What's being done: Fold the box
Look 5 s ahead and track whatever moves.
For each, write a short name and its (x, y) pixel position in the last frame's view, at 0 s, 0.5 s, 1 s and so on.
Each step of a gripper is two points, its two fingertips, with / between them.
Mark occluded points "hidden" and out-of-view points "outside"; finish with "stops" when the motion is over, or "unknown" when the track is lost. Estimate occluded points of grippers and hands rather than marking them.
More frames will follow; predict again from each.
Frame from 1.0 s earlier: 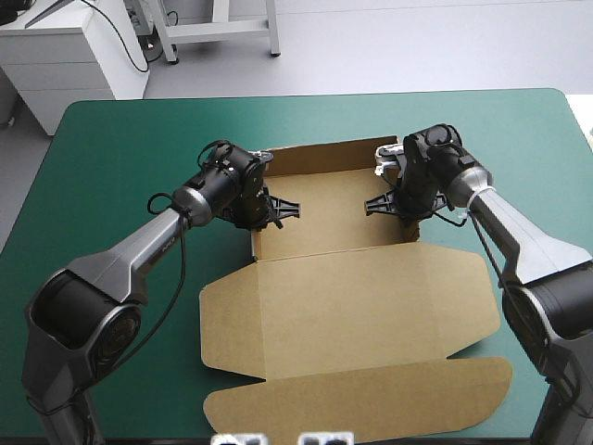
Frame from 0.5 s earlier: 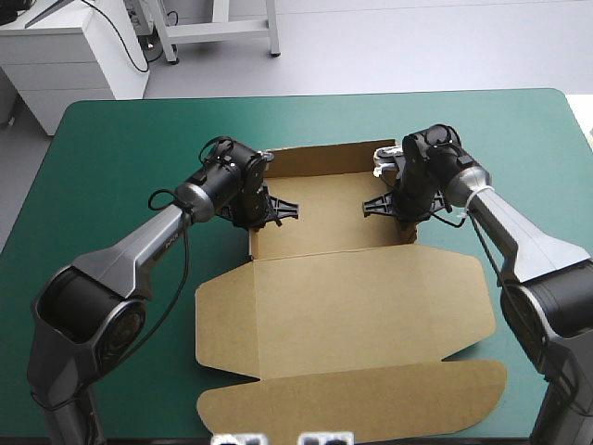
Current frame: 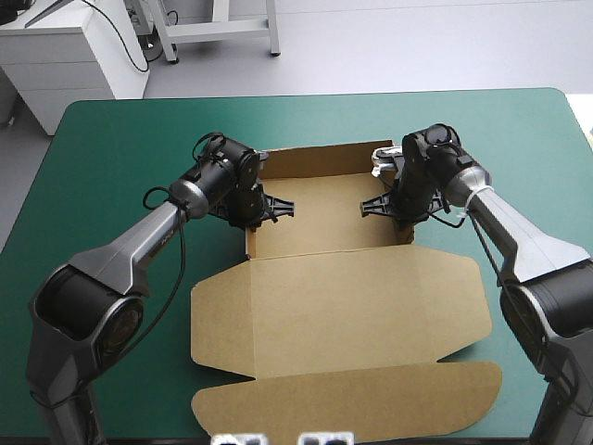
brown cardboard box: (340, 297) (338, 299) (335, 300) (334, 302) (334, 302) (334, 302) (334, 302) (409, 254) (483, 207) (521, 189) (505, 212)
left gripper: (246, 220)/(258, 220) (240, 222)/(262, 223) (234, 222)/(266, 224) (244, 168)/(274, 172) (180, 168)/(207, 173) (142, 230)/(161, 235) (120, 331)/(129, 334) (121, 335)/(130, 338) (122, 339)/(131, 343) stops
right gripper: (395, 221)/(406, 220) (385, 223)/(410, 222) (375, 224)/(413, 223) (369, 180)/(408, 177) (388, 201)/(424, 196) (390, 219)/(421, 215) (382, 235)/(408, 234) outside outside outside outside

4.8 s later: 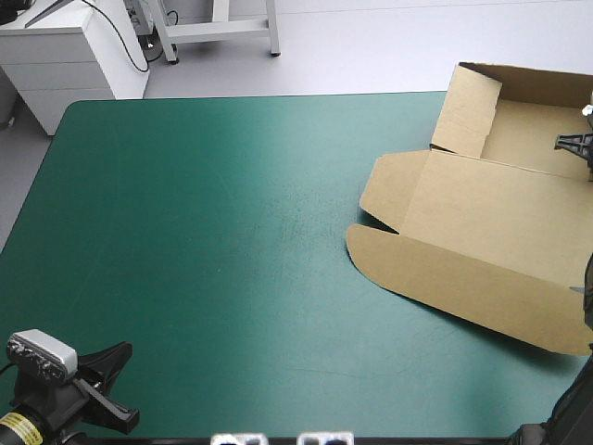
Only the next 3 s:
brown cardboard box: (508, 208) (501, 218) stops
left gripper: (123, 342)/(132, 346) (123, 342)/(132, 346) (123, 342)/(132, 346) (126, 344)/(134, 348) (135, 349)/(142, 352) (131, 347)/(139, 350) (128, 345)/(136, 349)
right gripper: outside (576, 182)/(591, 185) outside (529, 130)/(561, 136) (479, 202)/(494, 201) (478, 269)/(488, 266) (483, 305)/(492, 302)

